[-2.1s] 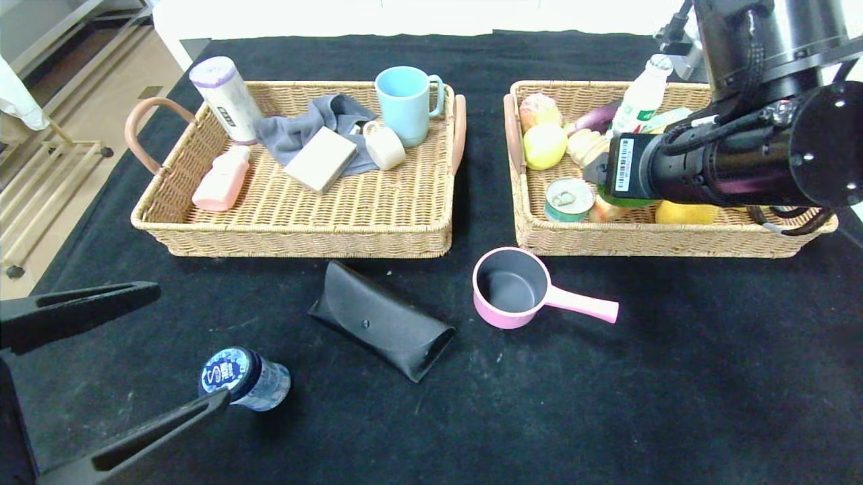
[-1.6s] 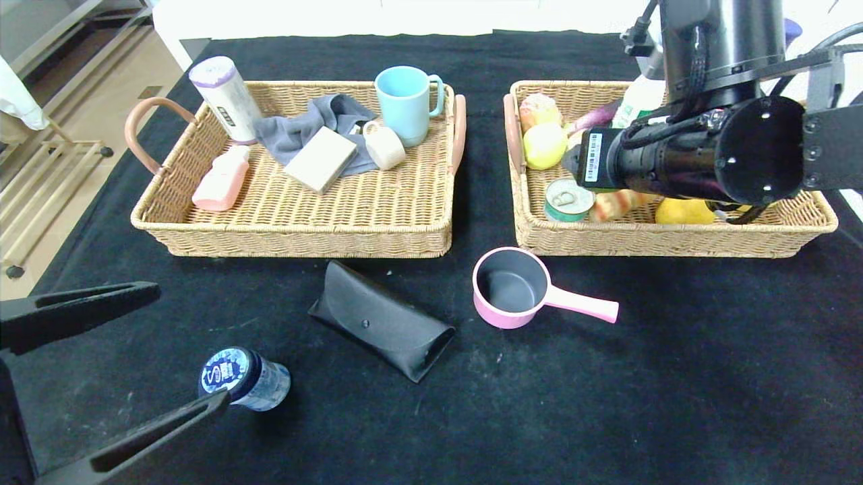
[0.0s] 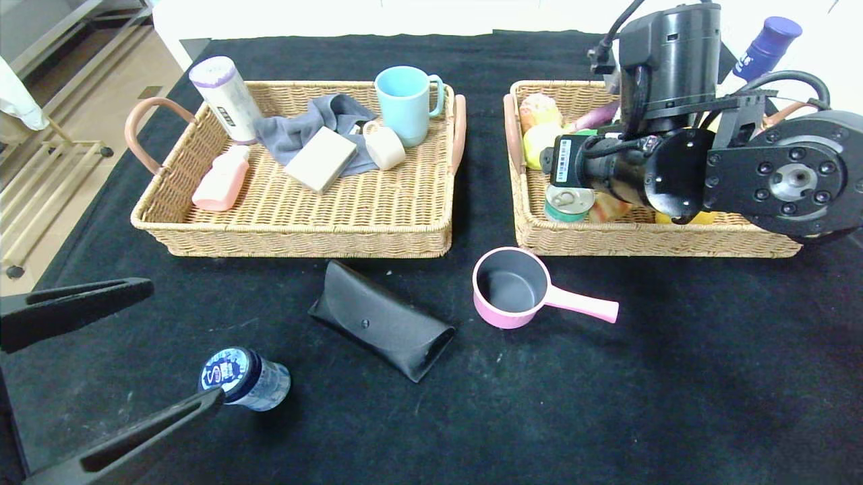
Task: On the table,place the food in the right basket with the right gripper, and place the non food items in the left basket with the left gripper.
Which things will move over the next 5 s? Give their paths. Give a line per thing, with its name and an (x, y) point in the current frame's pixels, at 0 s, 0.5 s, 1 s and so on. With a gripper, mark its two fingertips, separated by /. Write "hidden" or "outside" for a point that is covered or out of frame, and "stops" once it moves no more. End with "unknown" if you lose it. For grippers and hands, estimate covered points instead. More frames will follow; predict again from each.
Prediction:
robot's left gripper: (151, 290)/(213, 395) (147, 289)/(209, 395) (147, 290)/(209, 396) (151, 292)/(212, 400) (153, 287)/(216, 390) (170, 287)/(238, 374) (161, 276)/(231, 356) (158, 278)/(237, 342) (179, 258)/(258, 313) (274, 275)/(358, 287) (297, 317)/(383, 289)
robot's right gripper: (549, 155)/(613, 159) (547, 153)/(617, 158) (546, 153)/(619, 158) (547, 157)/(624, 160) (563, 207)/(637, 193) (619, 279)/(676, 237) (639, 329)/(686, 269) (653, 326)/(699, 264) (655, 336)/(702, 274) stops

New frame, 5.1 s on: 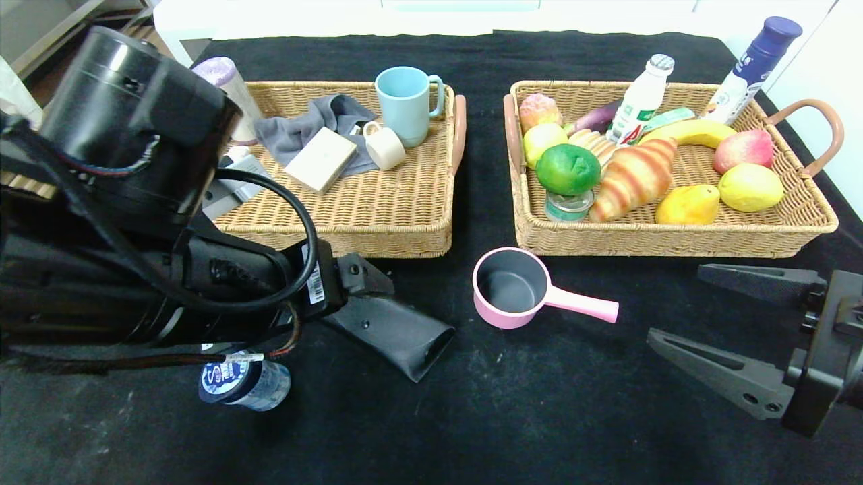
robot's left gripper: (298, 322)/(383, 288) (306, 327)/(387, 281) (325, 331)/(402, 287) (327, 328)/(402, 282) (331, 337)/(406, 294) (333, 345)/(408, 304) (336, 350)/(410, 310) (350, 346)/(398, 320) (358, 344)/(392, 325) stops
robot's right gripper: (659, 334)/(706, 272) (654, 334)/(701, 274) (646, 332)/(694, 272) (637, 336)/(685, 277) (635, 340)/(683, 281) (631, 344)/(679, 285) (626, 343)/(674, 284) (621, 347)/(669, 288) (619, 349)/(666, 290) (616, 351)/(663, 293) (614, 355)/(661, 296)

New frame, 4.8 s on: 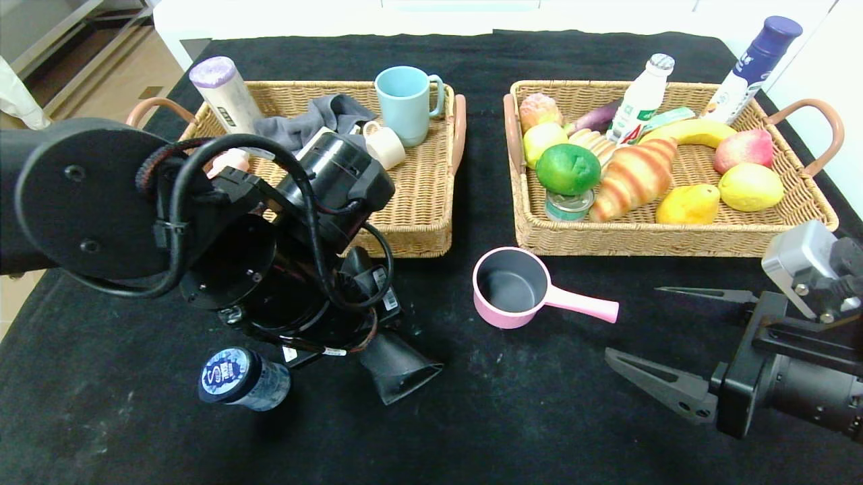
black glasses case: (376, 327) (377, 321) (367, 294) (338, 208) (329, 137) (330, 107) (340, 118) (352, 144) (359, 153) stops
robot's left gripper: (355, 344)/(389, 325) (354, 336)/(389, 319) (336, 323)/(372, 310) (311, 248)/(343, 237) (307, 177)/(335, 167) (311, 136)/(335, 126) (316, 133)/(338, 125) (310, 139)/(348, 125) (298, 155)/(355, 140) (329, 173)/(397, 162) (369, 237)/(449, 242)
robot's right gripper: (615, 353)/(662, 295) (611, 359)/(657, 300) (607, 365)/(653, 303) (611, 362)/(657, 300) (617, 355)/(664, 294) (620, 355)/(667, 293) (621, 354)/(668, 292) (625, 351)/(673, 288) (627, 349)/(675, 287) (636, 340)/(685, 278) (651, 332)/(699, 268)

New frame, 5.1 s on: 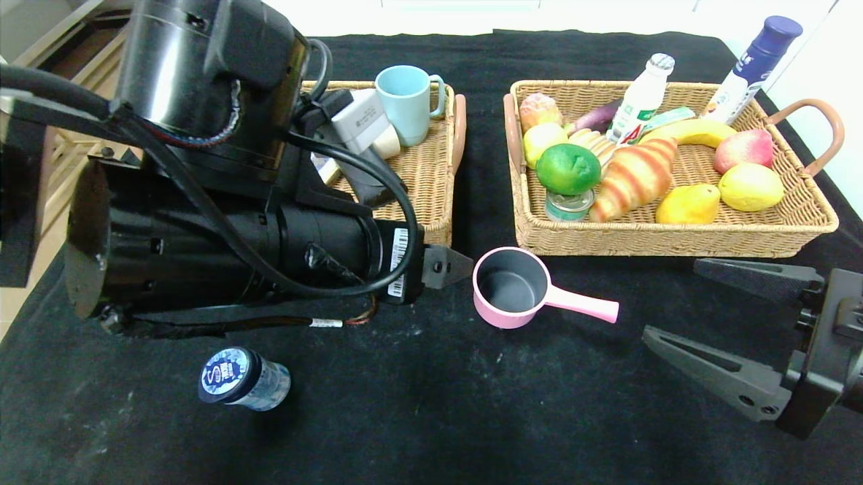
robot's left gripper: (373, 245)/(456, 254) (410, 256)/(498, 273) (437, 256)/(521, 273) (443, 265)/(524, 279) (443, 263)/(523, 274) (442, 262)/(520, 273) (445, 264)/(521, 273) (446, 270)/(522, 279) (449, 274)/(523, 284) (466, 279)/(501, 284) (476, 285)/(482, 286)
robot's right gripper: (652, 332)/(701, 267) (679, 310)/(729, 248) (693, 306)/(743, 242) (692, 310)/(742, 245) (689, 314)/(738, 249) (688, 314)/(737, 249) (680, 315)/(730, 251) (675, 317)/(725, 254) (672, 317)/(722, 255) (670, 318)/(720, 257) (665, 322)/(715, 261)

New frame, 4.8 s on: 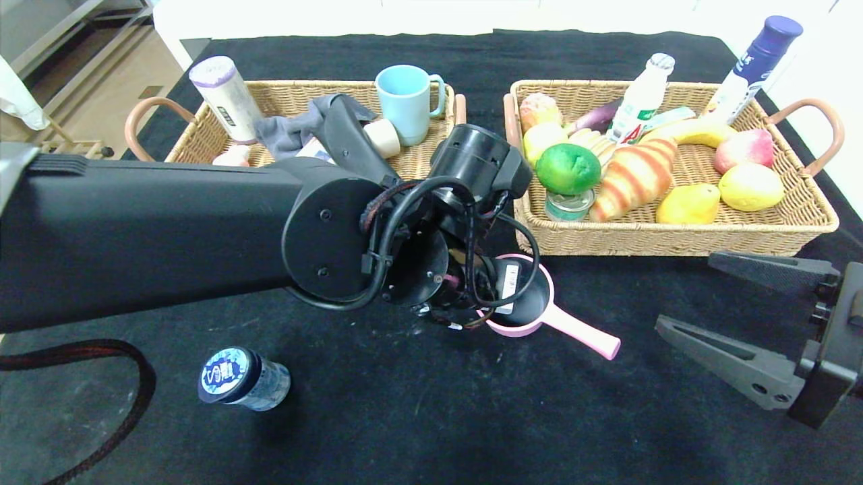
pink saucepan: (527, 302) (526, 303) (523, 302) (518, 288) (499, 255) (445, 193) (404, 147) (383, 136) (368, 143) (359, 160) (351, 181)
robot's left gripper: (477, 284)/(483, 285) (476, 286)/(482, 287) (475, 286)/(481, 287) (472, 278)/(479, 279) (450, 246)/(457, 246) (395, 194)/(402, 193) (359, 147)/(365, 145) (340, 139)/(346, 138) (321, 149)/(327, 148) (316, 158)/(322, 156) (308, 162)/(325, 157)
robot's right gripper: (667, 321)/(716, 259) (664, 323)/(714, 262) (664, 324)/(714, 263) (682, 304)/(731, 245) (698, 293)/(746, 236) (693, 292)/(742, 237) (690, 295)/(739, 240) (689, 298)/(738, 242) stops

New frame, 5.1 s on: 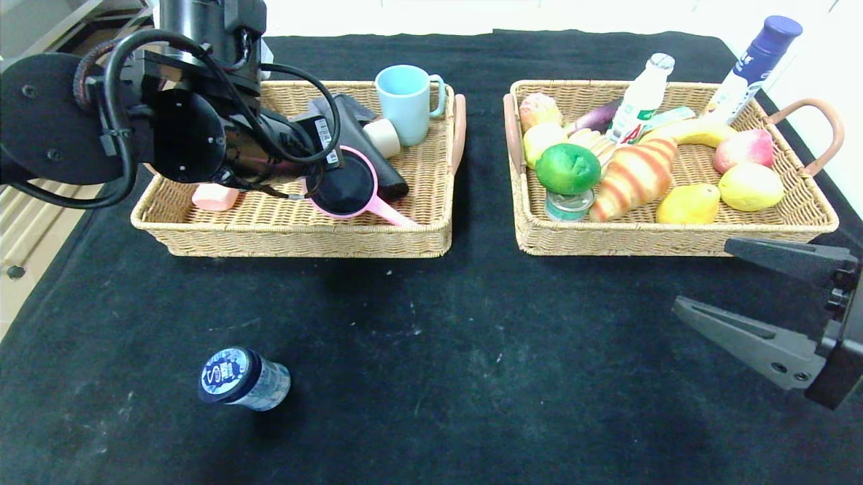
pink saucepan: (349, 186) (350, 186) (335, 203) stops
robot's left gripper: (301, 163)/(330, 155) (288, 170)/(343, 155) (282, 171)/(349, 154) (270, 198)/(350, 184) (234, 285)/(324, 285) (213, 348)/(304, 352) (211, 369)/(300, 372) (207, 385)/(294, 385) (214, 387)/(299, 386) (229, 387)/(293, 387) (241, 388)/(283, 388)
robot's right gripper: (684, 302)/(733, 246) (682, 306)/(730, 249) (680, 311)/(728, 252) (677, 315)/(726, 255) (677, 316)/(724, 256) (675, 319)/(723, 258) (672, 321)/(720, 260) (669, 328)/(716, 264) stops

